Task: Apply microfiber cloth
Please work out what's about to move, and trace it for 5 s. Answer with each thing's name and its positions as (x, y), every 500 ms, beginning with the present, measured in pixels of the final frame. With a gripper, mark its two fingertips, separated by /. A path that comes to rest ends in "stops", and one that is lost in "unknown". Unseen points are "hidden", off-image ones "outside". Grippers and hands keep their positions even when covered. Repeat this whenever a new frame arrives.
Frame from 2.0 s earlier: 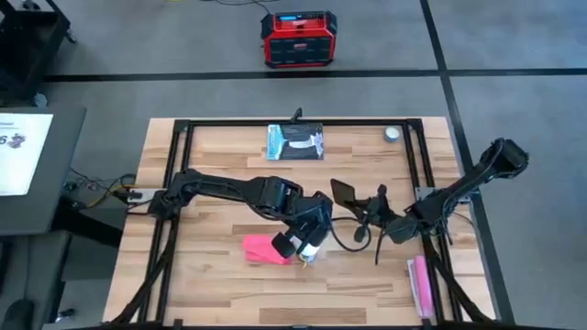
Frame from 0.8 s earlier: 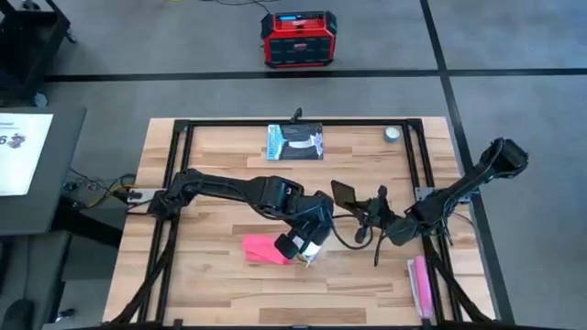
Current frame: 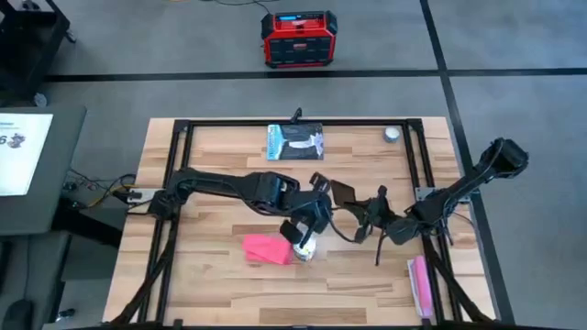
pink microfiber cloth: (267, 249) (267, 249) (267, 249) (267, 249) (267, 249) (267, 249) (272, 251) (278, 236) (283, 217) (289, 197) (297, 190)
black smartphone: (343, 195) (342, 196) (342, 197) (341, 197) (337, 190) (335, 186) (334, 187) (331, 183) (328, 178) (325, 172) (320, 169)
white swab with wooden handle: (307, 247) (312, 237) (316, 233) stops
left gripper: (300, 247)/(305, 245) (289, 238)/(292, 227) (272, 235)/(275, 221) (256, 236)/(258, 223) (254, 241)/(256, 228) (252, 246)/(254, 234) (262, 245)/(263, 240) (268, 231)/(268, 227) (273, 214)/(273, 209) (278, 197)/(277, 191) (285, 188)/(284, 183)
right gripper: (344, 202)/(341, 205) (343, 202)/(341, 206) (343, 203)/(341, 207) (343, 202)/(340, 206) (339, 196)/(336, 200) (337, 192)/(334, 196) (336, 193)/(333, 197) (333, 189)/(331, 193) (330, 184)/(328, 188) (327, 179)/(325, 183) (323, 176)/(321, 181)

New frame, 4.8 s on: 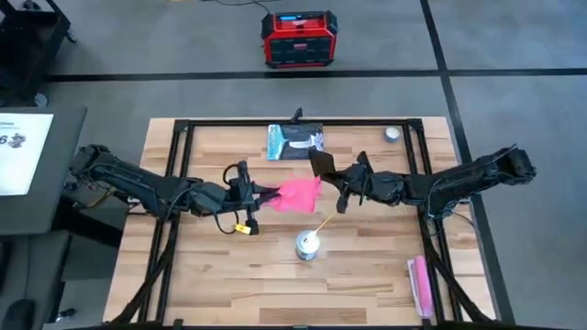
pink microfiber cloth: (293, 194) (303, 182) (305, 173) (317, 172) (323, 170) (321, 168) (319, 171) (318, 173) (318, 169) (317, 175) (317, 175)
left gripper: (281, 194)/(280, 189) (291, 180)/(290, 174) (293, 170)/(292, 164) (302, 170)/(301, 164) (308, 168)/(306, 163) (308, 165)/(306, 160) (307, 168)/(305, 163) (306, 171)/(304, 165) (307, 165)/(304, 160) (305, 173)/(304, 167) (305, 171)/(303, 166)

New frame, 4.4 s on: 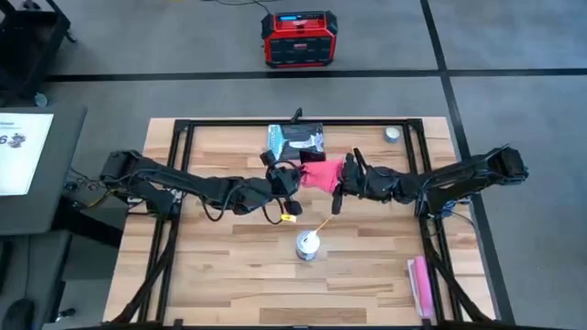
pink microfiber cloth: (317, 175) (317, 175) (316, 174) (293, 168) (274, 169) (261, 182) (258, 204) (255, 209) (251, 208) stops
black smartphone: (314, 169) (314, 167) (315, 165) (315, 170) (317, 172) (321, 168) (323, 166) (324, 165) (325, 163) (327, 164) (341, 164)
left gripper: (305, 173)/(304, 168) (305, 171)/(303, 166) (305, 170)/(303, 164) (279, 163)/(277, 158) (259, 167)/(258, 161) (249, 185)/(249, 180) (249, 204)/(247, 199) (248, 208)/(246, 203) (248, 205)/(247, 200) (248, 202)/(248, 196) (238, 201)/(238, 197)
right gripper: (317, 175)/(316, 180) (318, 174)/(316, 179) (318, 173)/(316, 178) (318, 177)/(316, 182) (319, 178)/(317, 183) (323, 175)/(321, 180) (325, 173)/(323, 178) (326, 173)/(325, 177) (327, 171)/(326, 176) (330, 171)/(328, 176) (344, 171)/(342, 176)

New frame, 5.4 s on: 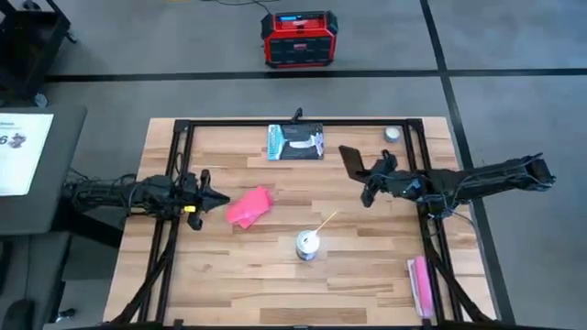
black smartphone: (352, 163) (360, 178) (360, 191) (359, 198) (357, 200) stops
right gripper: (356, 171)/(354, 176) (362, 187)/(360, 191) (361, 201)/(360, 205) (361, 206)/(360, 210) (359, 208)/(358, 212) (359, 209)/(358, 214) (359, 207)/(359, 212) (359, 205)/(359, 210) (359, 200)/(359, 204) (364, 189)/(364, 192) (369, 178)/(369, 180)

